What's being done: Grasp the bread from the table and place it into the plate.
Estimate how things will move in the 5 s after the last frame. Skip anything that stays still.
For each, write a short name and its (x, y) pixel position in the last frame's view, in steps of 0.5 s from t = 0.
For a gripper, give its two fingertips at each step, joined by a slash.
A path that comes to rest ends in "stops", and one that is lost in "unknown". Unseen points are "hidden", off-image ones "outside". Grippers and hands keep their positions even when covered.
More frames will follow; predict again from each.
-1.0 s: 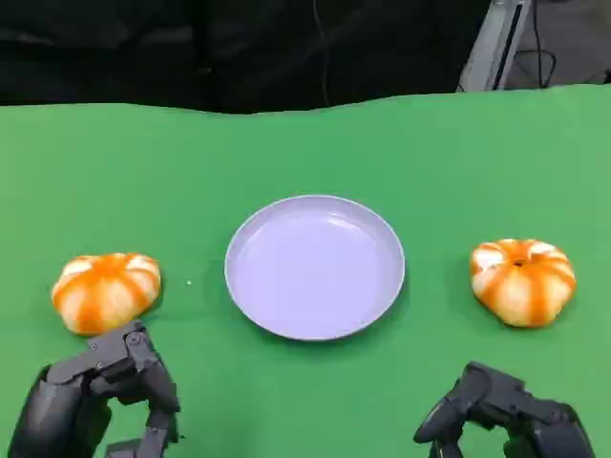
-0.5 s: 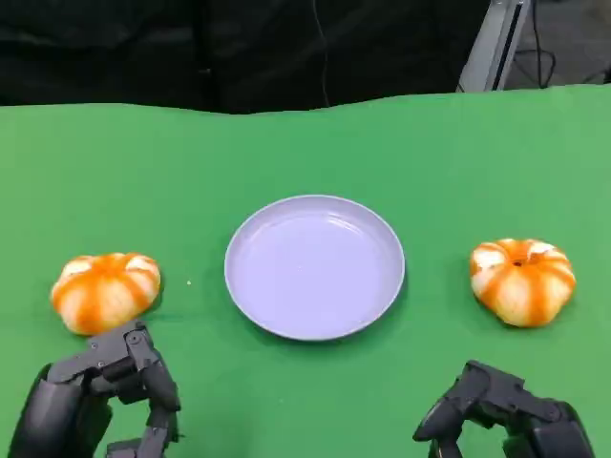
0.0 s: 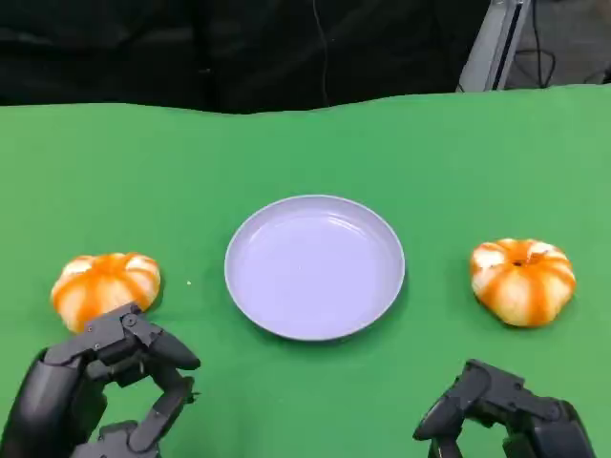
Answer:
left gripper: (189, 380)/(199, 364) (179, 361)/(188, 312) (170, 343)/(178, 259) (160, 324)/(167, 206) (143, 302)/(158, 199) (133, 301)/(150, 218) (128, 305)/(138, 236) (126, 307)/(136, 242) (126, 310)/(136, 250) (129, 315)/(149, 265) (136, 313)/(150, 283)

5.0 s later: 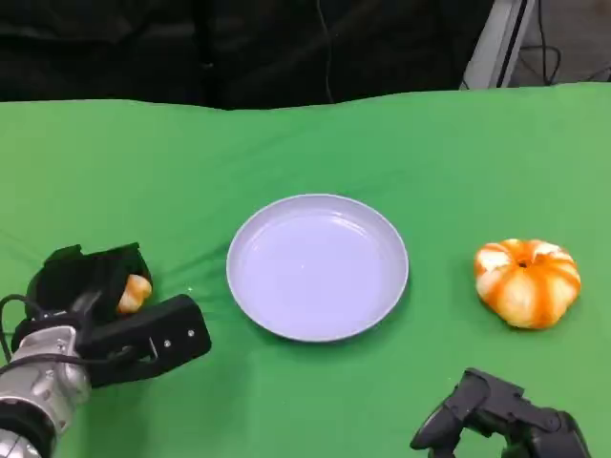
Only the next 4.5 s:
orange-striped bread bun: (103, 297) (119, 278) (152, 237) (212, 216) (271, 227) (301, 263) (312, 280) stops
left gripper: (136, 313)/(150, 283) (168, 287)/(177, 269) (204, 243)/(217, 230) (265, 222)/(279, 218) (317, 238)/(329, 234) (335, 272)/(358, 196) (336, 292)/(356, 173) (320, 302)/(328, 175) (258, 323)/(270, 223) (196, 364)/(218, 339)

